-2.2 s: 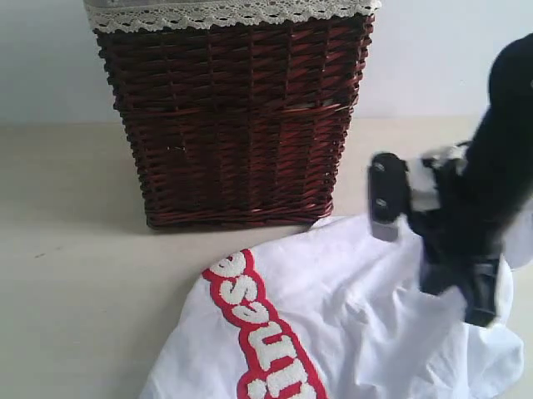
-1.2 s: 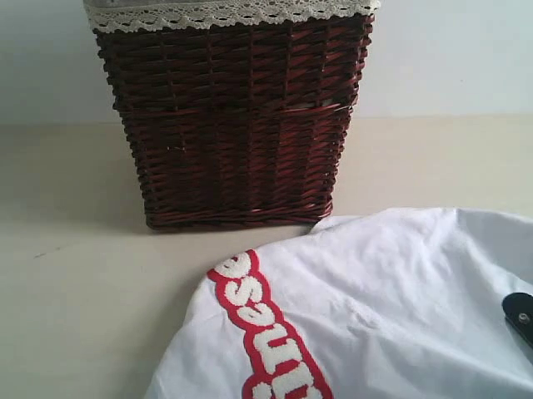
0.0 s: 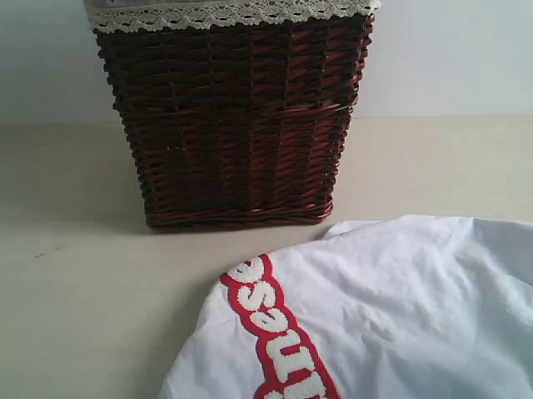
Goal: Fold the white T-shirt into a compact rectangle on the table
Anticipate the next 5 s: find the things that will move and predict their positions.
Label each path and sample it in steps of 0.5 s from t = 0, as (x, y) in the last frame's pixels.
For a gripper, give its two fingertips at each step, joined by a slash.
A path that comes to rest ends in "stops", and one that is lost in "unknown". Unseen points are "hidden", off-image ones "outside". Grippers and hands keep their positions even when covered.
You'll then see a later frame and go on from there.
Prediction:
white T-shirt with red lettering: (374, 322) (374, 322) (374, 322) (374, 322) (379, 318) (386, 315) (389, 314) stops

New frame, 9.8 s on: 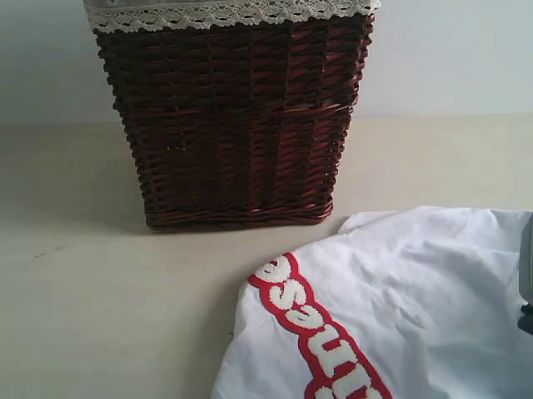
robot's right gripper: (518, 325)/(518, 322) outside (523, 327)/outside outside outside outside (487, 283)/(499, 271) (487, 297)/(505, 276) (522, 317)/(521, 282) (515, 330)/(513, 308) (525, 288)/(526, 286)

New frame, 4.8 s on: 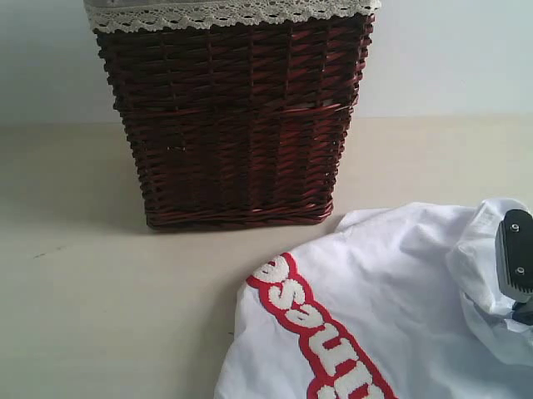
white T-shirt with red lettering: (395, 310) (396, 310) (397, 314) (398, 317) (400, 321) (398, 326) (396, 332) (395, 335) (395, 335) (395, 335) (391, 326)
robot's right gripper: (514, 318)/(514, 317) outside outside outside outside (477, 366)/(477, 366) outside (471, 237)/(471, 237) outside (431, 307)/(432, 306) (403, 281)/(403, 280)

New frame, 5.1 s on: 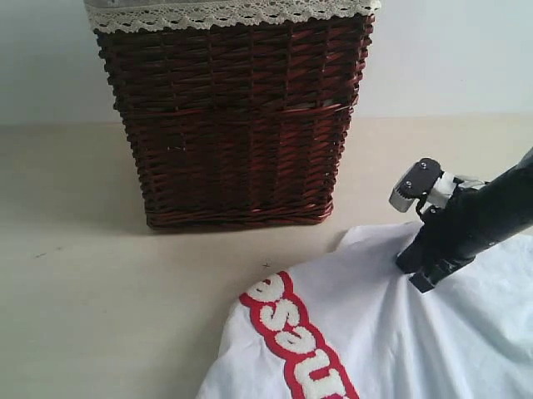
white T-shirt with red lettering: (391, 324) (394, 326) (395, 326) (395, 327) (399, 329) (402, 336) (425, 318) (419, 330) (412, 335) stops
robot's right gripper: (402, 279)/(403, 278) (463, 232)/(466, 197) (488, 244)/(497, 226) (506, 268)/(506, 266) outside outside outside outside outside outside outside

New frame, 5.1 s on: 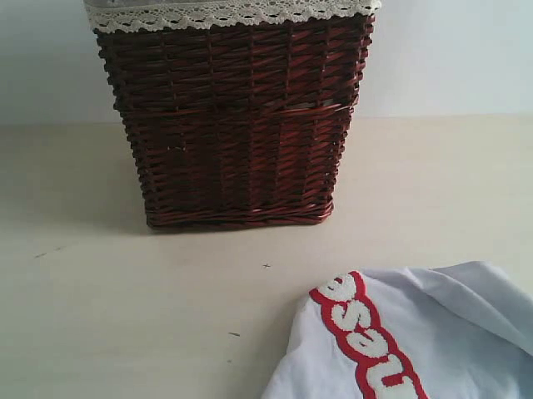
white T-shirt with red lettering: (412, 335) (412, 335) (414, 333) (431, 320) (441, 312) (446, 304) (447, 306) (444, 311) (443, 315) (442, 316) (438, 318)
robot's right gripper: outside outside outside outside outside outside outside outside outside (436, 284)/(436, 284) (379, 349)/(379, 348)

